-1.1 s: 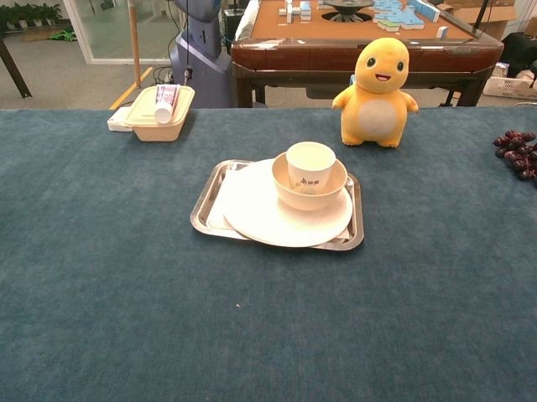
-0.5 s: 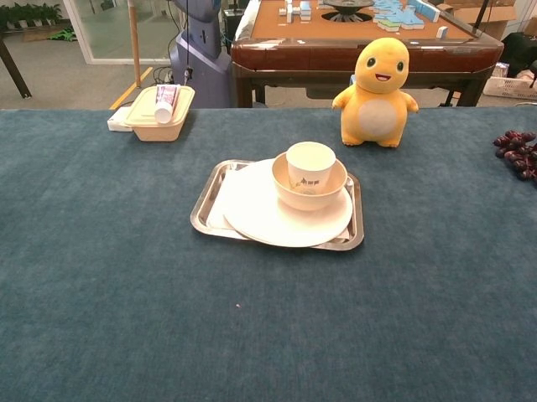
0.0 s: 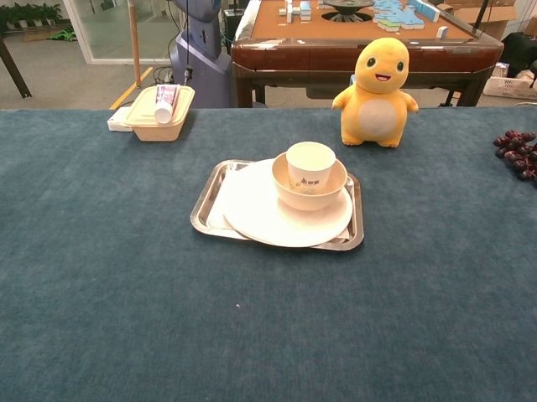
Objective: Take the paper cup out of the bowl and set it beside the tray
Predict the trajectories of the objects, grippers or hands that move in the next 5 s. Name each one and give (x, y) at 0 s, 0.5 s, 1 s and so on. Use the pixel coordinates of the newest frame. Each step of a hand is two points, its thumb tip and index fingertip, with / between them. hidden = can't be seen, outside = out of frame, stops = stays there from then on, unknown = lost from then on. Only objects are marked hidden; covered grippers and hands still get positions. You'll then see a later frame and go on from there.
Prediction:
white printed paper cup: (310, 173) (310, 173) (310, 173) (310, 173) (310, 173) (309, 173) (309, 173) (310, 173) (308, 170) (309, 152) (334, 130)
five-fingered robot hand: outside (530, 136)/(479, 70) (448, 133)/(400, 77) (396, 146)/(350, 93) (358, 162)/(315, 113) (337, 173)/(298, 127) (325, 179)/(289, 138) (320, 182)/(294, 148) (317, 178)/(296, 145) (319, 159)/(297, 125) (347, 137)/(320, 99)

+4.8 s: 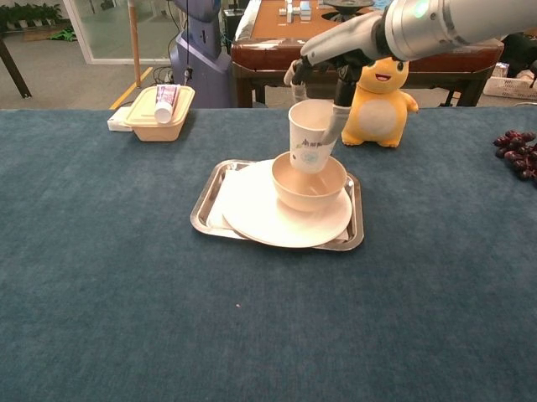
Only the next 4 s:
white printed paper cup: (313, 136) (370, 127) (433, 147) (441, 190) (426, 206) stops
five-fingered robot hand: (323, 142)/(300, 106) (386, 135)/(355, 94) (453, 157)/(417, 112) (461, 200)/(427, 159) (441, 215)/(411, 177) (452, 198)/(398, 146) (533, 85)/(479, 34) outside outside

